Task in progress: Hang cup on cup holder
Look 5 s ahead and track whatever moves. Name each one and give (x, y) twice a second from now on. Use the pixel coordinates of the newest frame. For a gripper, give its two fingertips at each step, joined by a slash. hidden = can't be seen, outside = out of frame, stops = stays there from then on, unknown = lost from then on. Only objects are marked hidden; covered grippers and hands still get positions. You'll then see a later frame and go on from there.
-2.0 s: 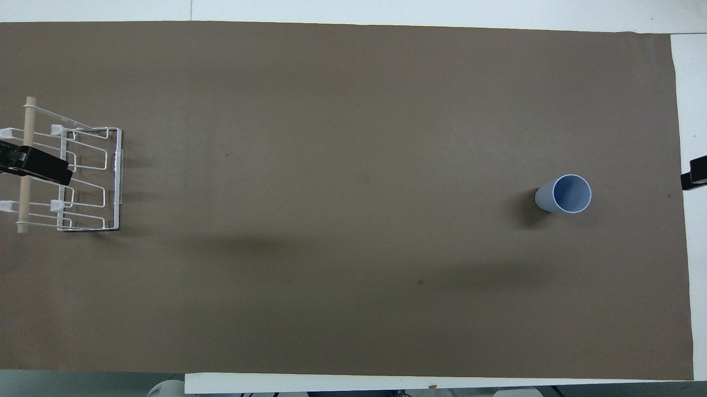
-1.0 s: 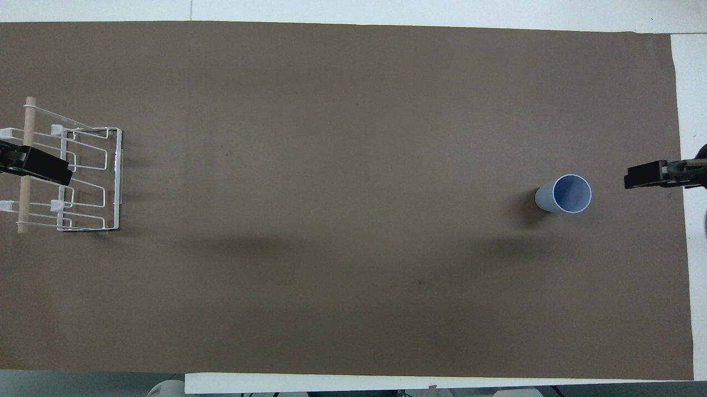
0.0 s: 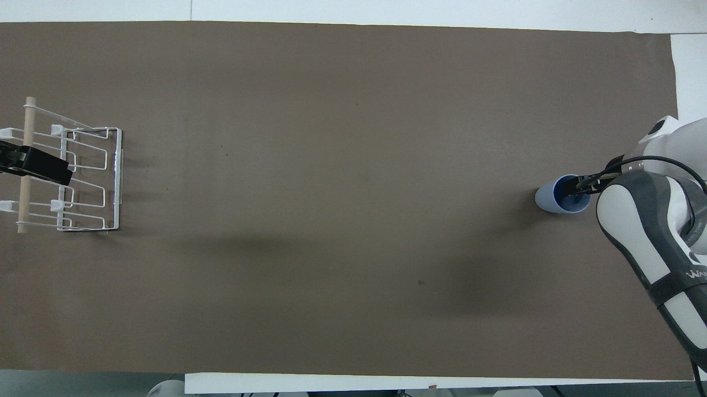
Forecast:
blue plastic cup: (564, 194) (563, 195) (528, 189) (452, 177) (326, 173) (255, 182) (251, 183) (250, 183) (251, 183) (254, 185) (236, 187)
robot's left gripper: (64, 177)/(3, 166) (65, 178)/(4, 167) (44, 187)/outside (88, 199)/(27, 209) (145, 185)/(96, 225) (190, 178)/(162, 241) (208, 148)/(201, 218) (245, 154)/(238, 218) (255, 158)/(249, 208) (259, 160)/(252, 210) (244, 162)/(235, 211)
robot's right gripper: (603, 187)/(567, 191) (587, 192)/(573, 194) (576, 188)/(574, 188) (469, 178)/(467, 178) (352, 183)/(351, 182) (288, 196)/(286, 194) (283, 197)/(282, 196) (283, 197)/(282, 196) (284, 196)/(282, 195) (289, 197)/(281, 191) (484, 162)/(460, 134)

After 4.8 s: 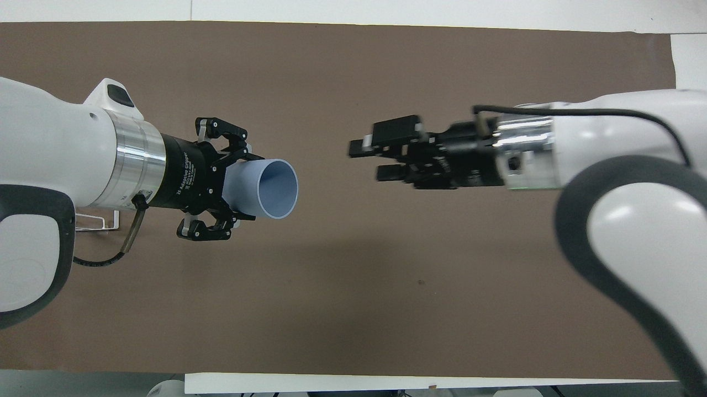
blue plastic cup: (256, 187) (196, 185) hidden (81, 120) (61, 117) (45, 114) (39, 113) (40, 112) (80, 137) hidden hidden
robot's left gripper: (256, 161)/(249, 211) (200, 161)/(187, 206) (136, 145)/(111, 183) (92, 110)/(74, 147) (57, 104)/(45, 141) (46, 100)/(34, 137) (44, 100)/(33, 136) (45, 99)/(33, 135) (58, 95)/(44, 138) (57, 83)/(46, 129) (57, 111)/(23, 153)
robot's right gripper: (385, 172)/(362, 151) (595, 176)/(552, 162) (704, 183)/(636, 177) outside/(657, 173) outside/(661, 171) outside/(655, 173) stops

